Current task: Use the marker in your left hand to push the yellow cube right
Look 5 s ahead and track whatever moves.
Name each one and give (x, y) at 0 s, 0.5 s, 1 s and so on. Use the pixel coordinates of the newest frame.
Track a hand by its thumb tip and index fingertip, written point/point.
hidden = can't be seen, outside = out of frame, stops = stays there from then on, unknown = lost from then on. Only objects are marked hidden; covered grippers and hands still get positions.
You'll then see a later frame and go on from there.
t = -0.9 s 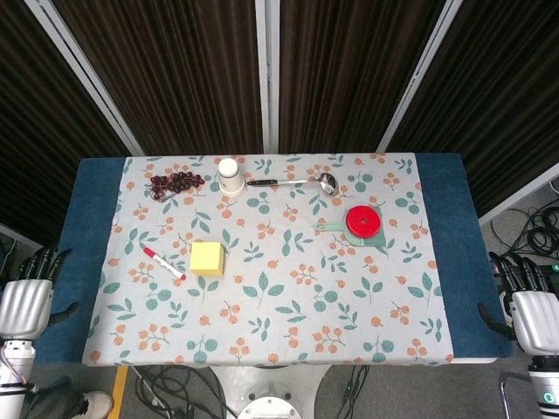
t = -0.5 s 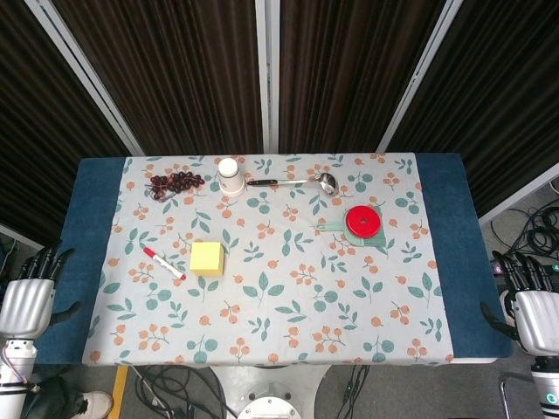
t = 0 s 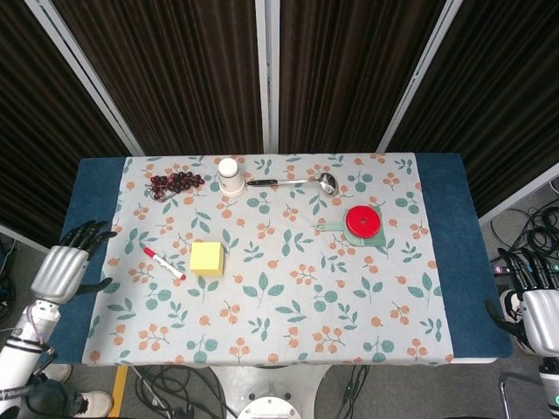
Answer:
red and white marker: (164, 264) (164, 264) (164, 264) (164, 264) (160, 270) (161, 270) (160, 271) (159, 271) (156, 269) (151, 269) (159, 263)
left robot hand: (111, 279)/(116, 233) (151, 273)/(169, 242) (162, 279)/(179, 253) (161, 282)/(173, 261) (157, 285)/(167, 264) (162, 278)/(170, 265) (162, 278)/(169, 267) (163, 276)/(169, 265) (160, 274)/(163, 264) (155, 273)/(156, 263) (162, 267)/(163, 257)

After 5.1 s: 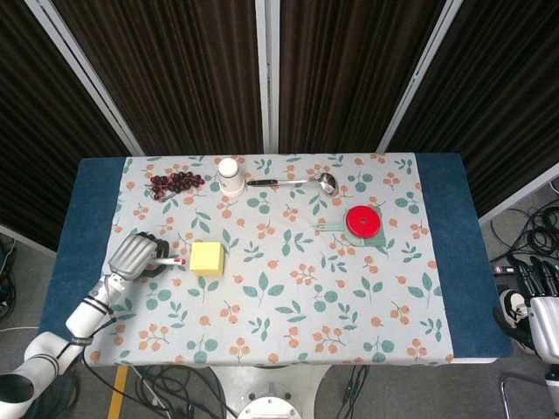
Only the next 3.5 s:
red and white marker: (161, 261) (184, 258) (206, 254) (213, 254) (226, 255) (257, 254) (275, 252) (218, 254)
yellow cube: (207, 258) (224, 258) (245, 255) (252, 254) (265, 254) (297, 255) (313, 255) (311, 256)
left robot hand: (164, 265)/(165, 256) (190, 264)/(193, 253) (212, 259)/(213, 248) (218, 259)/(220, 248) (230, 260)/(232, 249) (260, 258)/(264, 247) (278, 257)/(281, 244) (222, 258)/(224, 248)
right robot hand: (493, 308)/(507, 256) (500, 310)/(514, 257) (503, 311)/(519, 258) (505, 311)/(522, 259) (509, 312)/(527, 260) (517, 312)/(536, 261) outside (512, 313)/(530, 262)

